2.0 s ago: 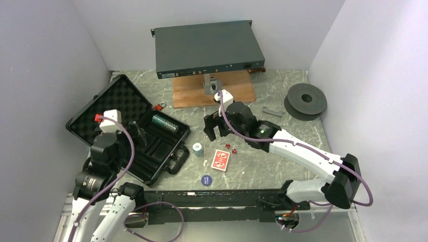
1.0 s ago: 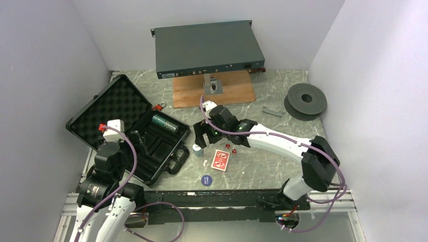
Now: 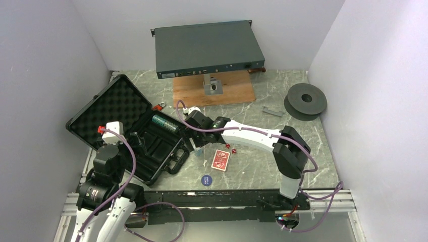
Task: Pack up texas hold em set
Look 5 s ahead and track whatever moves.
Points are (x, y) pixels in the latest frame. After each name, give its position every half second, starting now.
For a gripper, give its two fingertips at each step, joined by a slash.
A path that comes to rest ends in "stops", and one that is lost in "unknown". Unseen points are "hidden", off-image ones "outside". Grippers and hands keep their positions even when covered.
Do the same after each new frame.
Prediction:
light blue poker chip stack: (198, 149) (198, 149) (198, 149) (198, 149) (197, 149) (197, 150) (190, 145) (188, 147) (188, 155) (187, 159) (186, 159)
robot's left gripper: (122, 141)/(143, 138) (122, 142)/(143, 138) (122, 142)/(142, 138) (122, 142)/(142, 138) (122, 142)/(142, 138) (122, 142)/(143, 138) (139, 138)/(158, 141) (174, 144)/(183, 157) (184, 151)/(187, 165) (185, 152)/(188, 165) (188, 158)/(190, 167)
robot's right gripper: (188, 148)/(204, 140) (190, 150)/(203, 142) (191, 150)/(202, 144) (192, 150)/(202, 144) (194, 150)/(201, 146) (193, 150)/(200, 146) (189, 143)/(196, 138) (190, 144)/(195, 138) (189, 151)/(192, 145) (187, 160)/(189, 154) (185, 159)/(186, 153)

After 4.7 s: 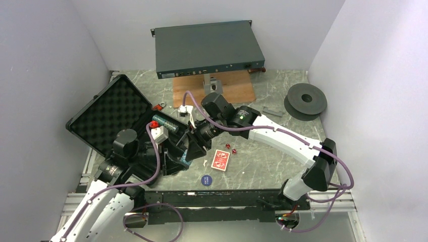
light blue poker chip stack: (186, 158) (185, 159) (185, 159) (184, 159) (183, 160) (183, 158) (180, 153) (170, 144) (159, 135) (154, 130) (155, 130)
robot's left gripper: (187, 155)/(188, 166) (188, 157)/(190, 168) (188, 158)/(189, 170) (187, 158)/(189, 172) (186, 159)/(188, 170) (187, 162)/(188, 169) (183, 155)/(187, 161) (170, 145)/(178, 145) (158, 130)/(165, 126) (150, 131)/(156, 125) (152, 134)/(157, 128)
robot's right gripper: (186, 159)/(188, 153) (185, 160)/(186, 154) (185, 163)/(186, 157) (184, 166)/(185, 160) (184, 166)/(185, 160) (183, 164)/(185, 158) (198, 131)/(209, 122) (209, 122)/(225, 115) stops

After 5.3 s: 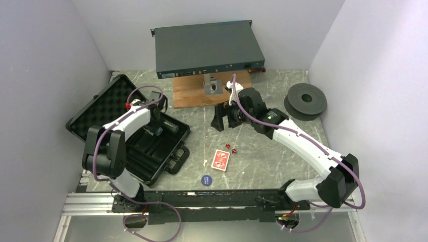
robot's left gripper: (153, 132)/(158, 126) (153, 131)/(158, 125) (147, 134)/(157, 122) (145, 127)/(157, 115) (158, 129)/(163, 127) (167, 127)/(171, 127) (169, 127)/(169, 127) (162, 130)/(162, 130) (155, 122)/(165, 122) (141, 125)/(157, 125) (130, 136)/(150, 135)
robot's right gripper: (212, 124)/(228, 117) (212, 125)/(227, 118) (211, 125)/(227, 118) (211, 125)/(227, 118) (211, 125)/(227, 119) (211, 125)/(227, 119) (211, 125)/(226, 119) (211, 126)/(226, 119) (211, 126)/(226, 120) (213, 127)/(231, 125) (207, 144)/(226, 144)

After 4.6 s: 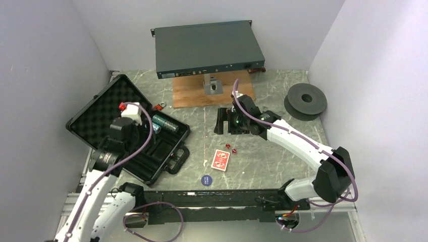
robot's left gripper: (136, 133)/(154, 132) (130, 138)/(150, 137) (136, 138)/(154, 138) (171, 141)/(186, 145) (198, 146)/(217, 152) (210, 154)/(227, 160) (213, 159)/(229, 165) (213, 160)/(228, 165) (213, 160)/(228, 165) (215, 160)/(227, 164) (204, 156)/(216, 162)
robot's right gripper: (215, 131)/(233, 131) (206, 148)/(226, 148) (213, 150)/(232, 151) (222, 113)/(242, 114) (241, 101)/(262, 103) (242, 102)/(264, 104) (241, 103)/(262, 104) (239, 104)/(260, 105) stops

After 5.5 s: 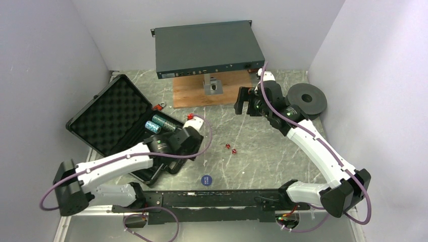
robot's left gripper: (182, 144)/(195, 150) (160, 137)/(173, 143) (155, 140)/(166, 146) (155, 146)/(166, 152) (154, 149)/(165, 155) (154, 149)/(165, 154) (154, 143)/(165, 148) (156, 146)/(167, 151) (151, 142)/(167, 149) (128, 124)/(151, 127) (115, 138)/(138, 135)
robot's right gripper: (235, 106)/(256, 106) (234, 106)/(254, 107) (233, 109)/(253, 110) (233, 110)/(252, 110) (233, 111)/(252, 111) (232, 112)/(251, 112) (232, 112)/(251, 112) (232, 112)/(251, 112) (230, 112)/(250, 112) (212, 116)/(229, 114) (183, 135)/(197, 129)

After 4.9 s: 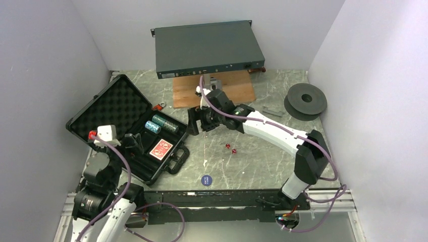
robot's left gripper: (115, 136)/(139, 133) (116, 143)/(137, 139) (116, 144)/(131, 140) (116, 144)/(130, 141) (117, 144)/(130, 141) (116, 144)/(131, 140) (114, 144)/(135, 140) (118, 143)/(140, 139) (140, 135)/(159, 135) (171, 131)/(184, 133) (180, 132)/(189, 136)
robot's right gripper: (187, 132)/(201, 127) (165, 148)/(172, 144) (159, 151)/(160, 151) (156, 154)/(156, 154) (157, 157)/(157, 157) (157, 157)/(157, 157) (158, 149)/(160, 148) (165, 136)/(172, 132) (189, 146)/(202, 138) (218, 135)/(233, 132) (222, 136)/(238, 133)

